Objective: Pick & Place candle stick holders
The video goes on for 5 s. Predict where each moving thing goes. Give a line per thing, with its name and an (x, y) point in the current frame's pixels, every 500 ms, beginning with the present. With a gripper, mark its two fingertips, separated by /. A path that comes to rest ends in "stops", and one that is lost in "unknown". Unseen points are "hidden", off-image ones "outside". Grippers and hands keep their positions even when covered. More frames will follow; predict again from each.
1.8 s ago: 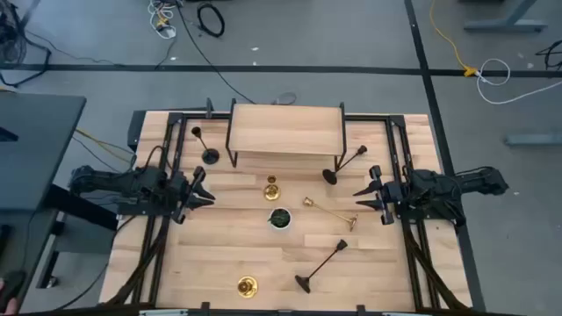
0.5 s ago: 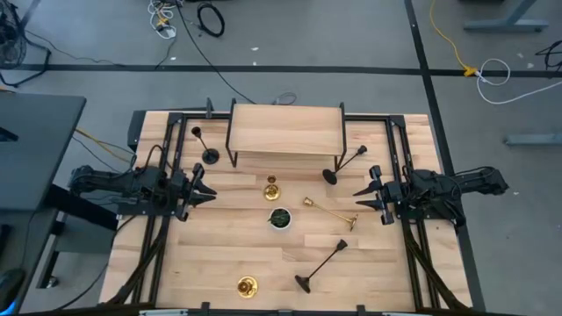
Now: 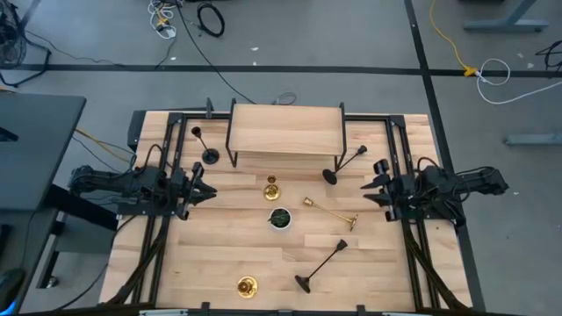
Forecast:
gold candlestick holder: (272, 188) (272, 188) (272, 188) (272, 188) (272, 188) (272, 188) (273, 186) (271, 180) (260, 151) (263, 105) (288, 97)
robot's left gripper: (218, 192)/(217, 195) (218, 183)/(218, 186) (234, 178)/(233, 188) (260, 183)/(261, 194) (268, 180)/(271, 189) (274, 179)/(276, 188) (276, 184)/(276, 185) (275, 176)/(275, 177) (260, 139)/(260, 139) (268, 97)/(268, 97) (293, 94)/(293, 94)
robot's right gripper: (364, 195)/(362, 188) (362, 180)/(362, 174) (359, 176)/(359, 170) stops

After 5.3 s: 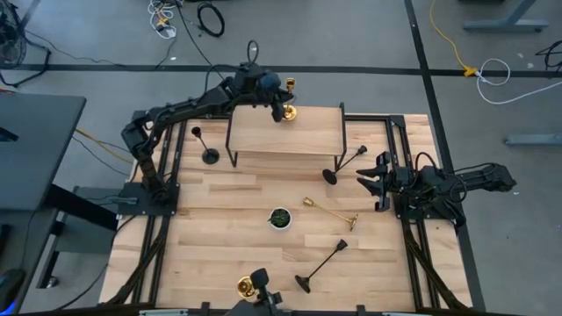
robot's left gripper: (292, 96)/(292, 97) (289, 97)/(289, 97) (290, 99)/(290, 100) (288, 99)/(290, 102) (278, 94)/(282, 102) (240, 107)/(245, 115) (204, 113)/(211, 121) (191, 142)/(197, 147) (191, 142)/(199, 145) (199, 141)/(206, 145) (202, 140)/(210, 143)

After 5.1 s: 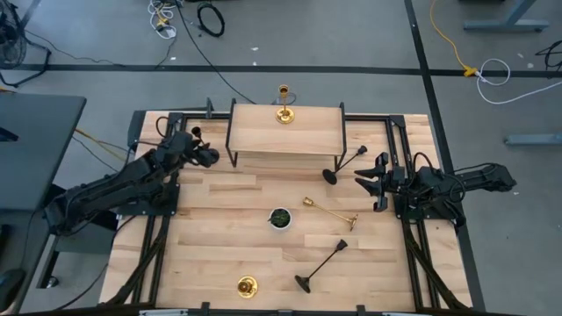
black candlestick holder: (205, 147) (208, 147) (206, 143) (199, 126) (226, 122) (244, 127) stops
robot's left gripper: (202, 140)/(210, 143) (207, 142)/(207, 143) (206, 138)/(206, 138) (191, 117)/(191, 117) (224, 113)/(224, 113) (247, 123)/(247, 123) (249, 121)/(249, 121) (251, 122)/(251, 122) (250, 121)/(251, 122) (249, 121)/(251, 122) (246, 116)/(249, 123)

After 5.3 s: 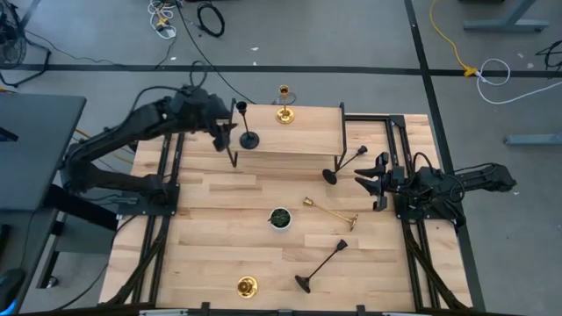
gold candlestick holder: (247, 287) (247, 287) (247, 287) (247, 287) (247, 287) (247, 287) (247, 287) (247, 287) (247, 287) (247, 287) (248, 271)
robot's left gripper: (231, 114)/(237, 125) (218, 159)/(218, 169) (228, 214)/(223, 224) (227, 245)/(221, 256) (234, 271)/(228, 281) (246, 285)/(241, 296) (252, 283)/(248, 294) (252, 283)/(248, 294) (252, 285)/(249, 292) (251, 288)/(251, 288) (253, 275)/(253, 275)

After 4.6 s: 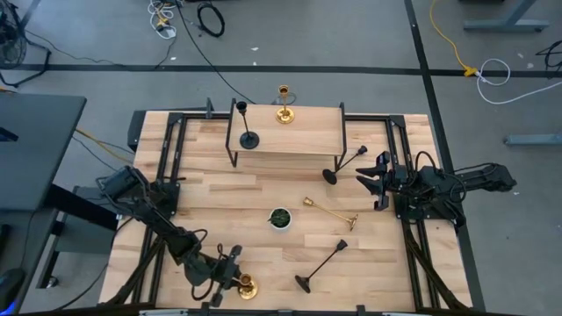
gold candlestick holder: (248, 287) (248, 267) (237, 220) (223, 166) (215, 125) (212, 91) (224, 79) (236, 79) (244, 90) (249, 99) (249, 100)
robot's left gripper: (252, 286)/(252, 286) (252, 267)/(252, 268) (243, 220)/(243, 221) (229, 161)/(229, 161) (212, 111)/(213, 111) (210, 82)/(210, 82) (225, 72)/(225, 72) (243, 76)/(243, 76) (252, 85)/(252, 86) (253, 96)/(253, 97) (253, 96)/(253, 96)

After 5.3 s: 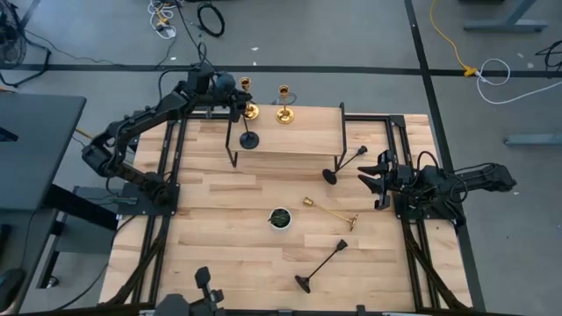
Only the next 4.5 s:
robot's left gripper: (252, 97)/(252, 97) (254, 98)/(254, 98) (253, 99)/(254, 100) (253, 100)/(253, 102) (251, 97)/(254, 102) (237, 93)/(243, 102) (222, 110)/(225, 119) (235, 148)/(234, 160) (249, 173)/(247, 186) (255, 177)/(253, 190)

